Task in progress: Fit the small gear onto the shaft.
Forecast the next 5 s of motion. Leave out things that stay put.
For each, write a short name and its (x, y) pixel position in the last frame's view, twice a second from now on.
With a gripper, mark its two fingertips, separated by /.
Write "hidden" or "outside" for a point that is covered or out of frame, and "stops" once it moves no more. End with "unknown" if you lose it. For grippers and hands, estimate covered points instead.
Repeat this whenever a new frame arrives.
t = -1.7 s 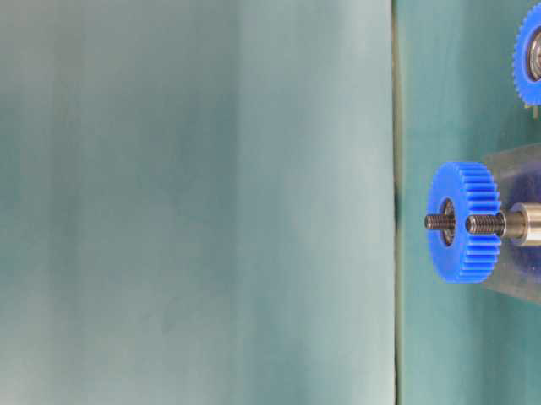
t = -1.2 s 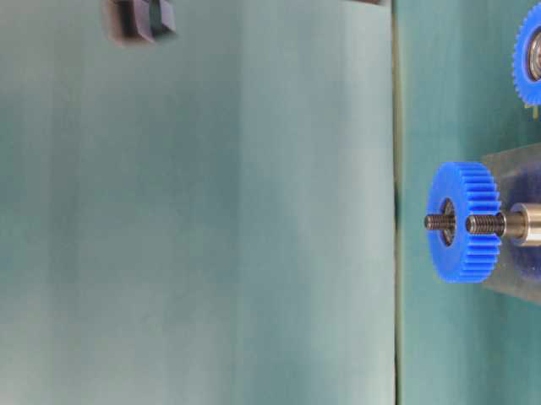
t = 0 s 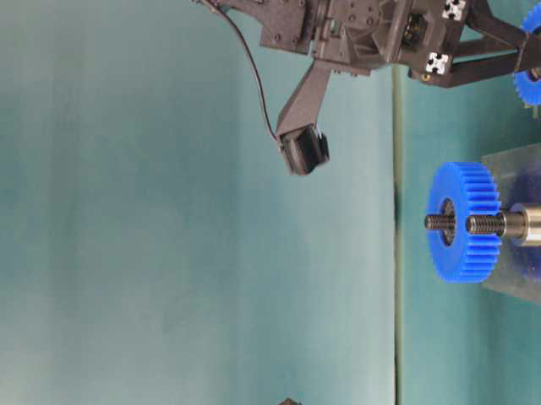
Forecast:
small blue gear: (535, 54) (533, 41) (418, 187) (447, 211) (474, 224) (492, 224) stops
black robot gripper: (539, 55)/(534, 40) (538, 39)/(526, 30) (406, 183)/(403, 169) (436, 208)/(427, 190) (465, 223)/(445, 197) (488, 223)/(452, 185) (454, 231)/(441, 221) (470, 244)/(450, 232) (461, 223)/(445, 215) (409, 243)/(410, 233) (434, 223)/(429, 214)

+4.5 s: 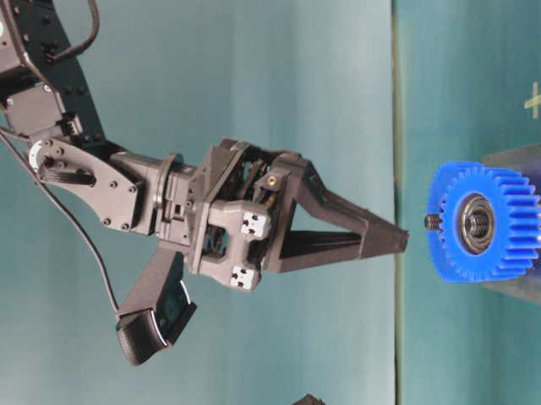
black robot gripper: (407, 244)/(408, 234) (435, 222)/(429, 214) (492, 151)/(481, 144) (442, 193)/(435, 187) (473, 174)/(463, 168) (459, 195)/(449, 188) (440, 221)/(434, 214) (456, 211)/(449, 203) (457, 193)/(447, 184) (451, 230)/(440, 219) (455, 250)/(443, 240)

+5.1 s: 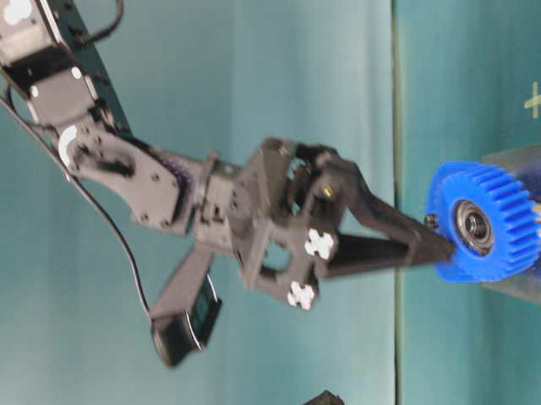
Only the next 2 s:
black robot gripper: (455, 251)/(443, 241) (492, 136)/(481, 129) (467, 192)/(459, 183) (478, 172)/(468, 165) (447, 170)/(444, 162)

